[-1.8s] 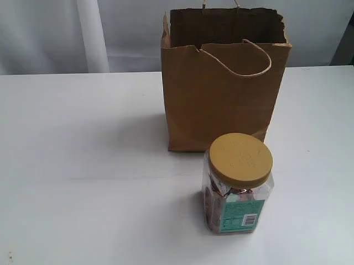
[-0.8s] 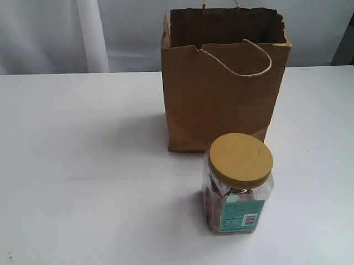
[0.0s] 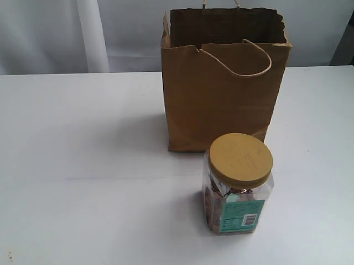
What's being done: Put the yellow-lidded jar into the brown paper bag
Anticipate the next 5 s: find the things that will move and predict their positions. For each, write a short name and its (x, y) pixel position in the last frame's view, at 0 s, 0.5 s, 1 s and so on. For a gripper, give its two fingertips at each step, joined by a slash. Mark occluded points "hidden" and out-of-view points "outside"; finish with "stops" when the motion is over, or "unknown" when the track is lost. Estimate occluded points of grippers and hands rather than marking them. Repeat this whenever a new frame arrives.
yellow-lidded clear jar: (238, 184) (238, 184) (238, 184) (238, 184) (238, 184) (238, 184) (238, 184) (238, 184) (240, 187) (237, 176) (212, 109)
robot's right gripper: outside (314, 131)/(314, 131) (249, 130)/(249, 130) (231, 139)/(263, 131) (212, 139)/(281, 130) (212, 144)/(278, 135) (205, 159)/(267, 150) (208, 168)/(269, 159) (211, 170)/(268, 161) (217, 177)/(274, 165) (187, 123)/(253, 110)

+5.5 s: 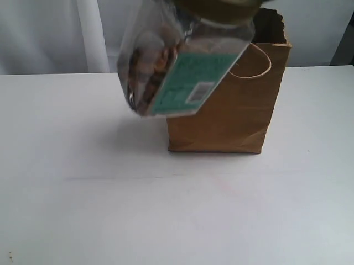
yellow-lidded clear jar: (187, 43) (217, 18) (230, 7) (213, 57) hidden hidden hidden hidden hidden hidden hidden
robot's right gripper: outside outside outside (183, 37)/(233, 24) (193, 78)/(236, 71) (193, 87)/(234, 79) (193, 87)/(234, 79) (191, 83)/(231, 75) (186, 80)/(230, 72) (185, 78)/(230, 70) (186, 34)/(223, 32)

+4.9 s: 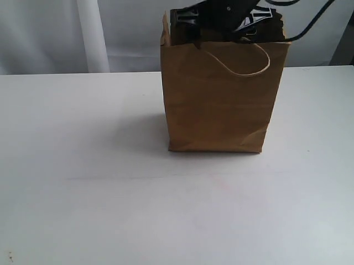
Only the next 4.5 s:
robot's right gripper: (187, 42)/(223, 39) (210, 23)/(218, 23) (218, 16)/(218, 16) (251, 161)/(251, 161) (265, 189)/(265, 189) (332, 109)/(332, 109) outside outside outside outside

